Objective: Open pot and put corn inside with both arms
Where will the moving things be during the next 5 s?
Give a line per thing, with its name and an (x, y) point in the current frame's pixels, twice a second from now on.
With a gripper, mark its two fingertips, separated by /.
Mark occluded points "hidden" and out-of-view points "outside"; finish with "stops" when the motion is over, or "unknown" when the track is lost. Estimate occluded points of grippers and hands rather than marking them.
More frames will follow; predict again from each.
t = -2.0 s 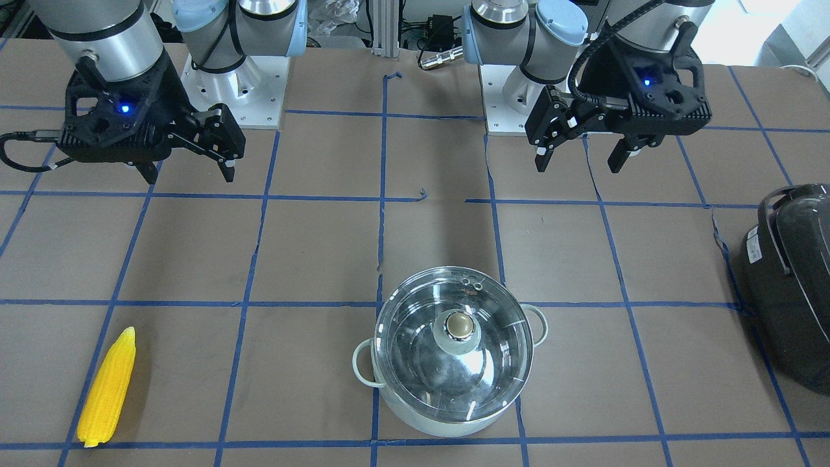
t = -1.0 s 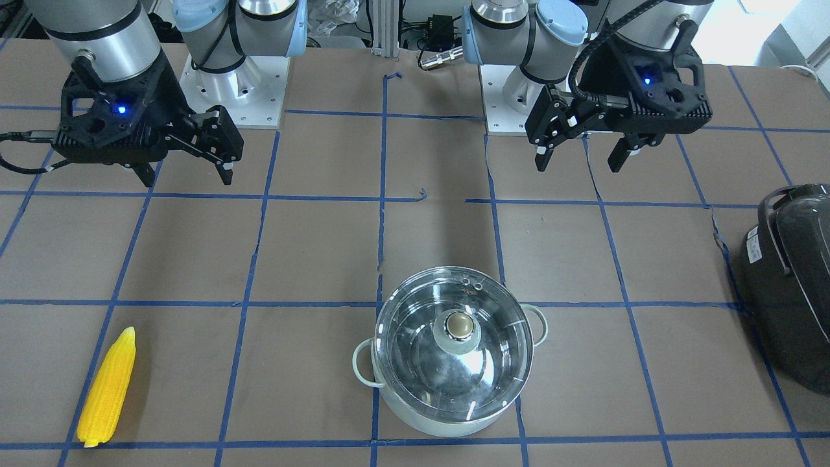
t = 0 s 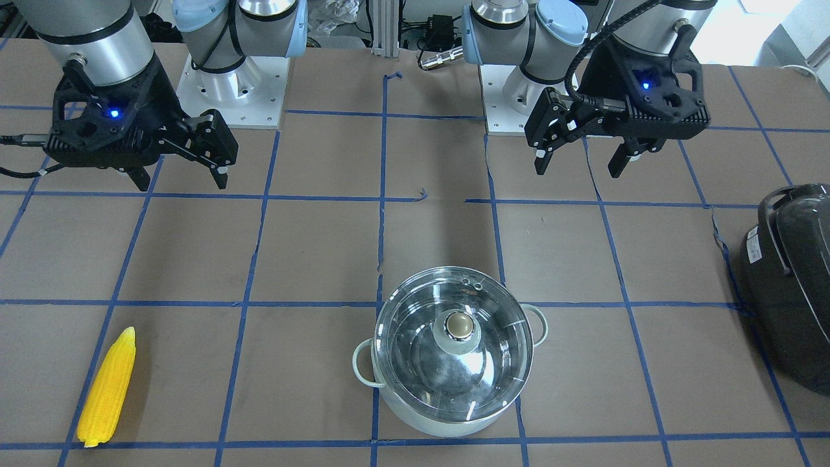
yellow corn cob: (108, 387) (108, 387) (108, 387) (108, 387) (107, 387) (105, 387) (104, 387) (129, 375) (187, 365) (322, 356) (458, 348)
glass pot lid: (454, 341) (454, 341) (454, 341) (454, 341) (458, 344) (465, 349) (472, 354) (585, 347) (661, 338) (644, 327) (628, 317)
robot's left gripper: (608, 175)/(541, 172) (608, 214)/(543, 213) (579, 312)/(515, 315) (507, 348)/(445, 351) (494, 337)/(436, 340) (475, 334)/(444, 335) (494, 339)/(462, 342) (638, 346)/(607, 351) (689, 332)/(660, 331) (663, 312)/(638, 312) (648, 310)/(625, 309)
robot's right gripper: (221, 185)/(150, 186) (176, 199)/(106, 198) (142, 260)/(74, 257) (114, 345)/(55, 341) (114, 381)/(60, 376) (122, 405)/(69, 400) (126, 402)/(83, 398) (129, 393)/(106, 392) (195, 378)/(173, 377) (345, 356)/(322, 357) (464, 350)/(442, 351)

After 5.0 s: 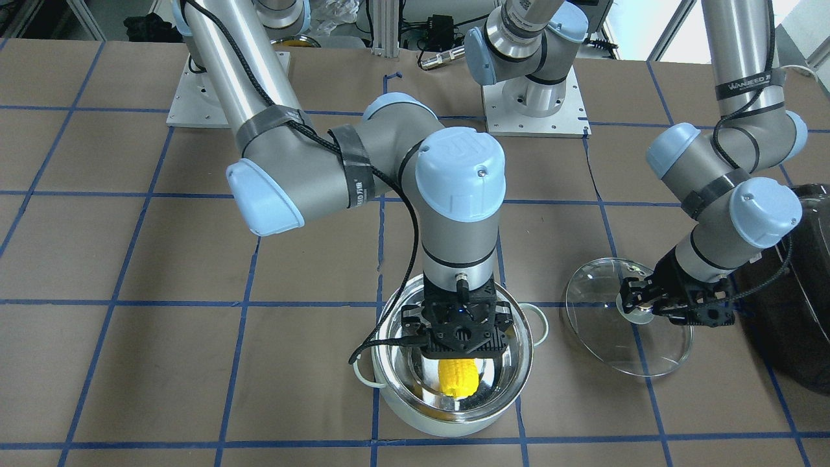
robot's left gripper: (648, 310)/(625, 309) (663, 309)/(620, 308) (692, 257)/(638, 253) (666, 188)/(597, 187) (622, 167)/(553, 167) stops
robot's right gripper: (464, 350)/(442, 351) (483, 339)/(462, 340) (476, 340)/(456, 342) (478, 342)/(446, 344) (485, 339)/(431, 341) (437, 326)/(376, 330) (311, 267)/(244, 273) (260, 197)/(190, 209) (255, 182)/(184, 193) (222, 166)/(148, 172) (215, 164)/(141, 166)

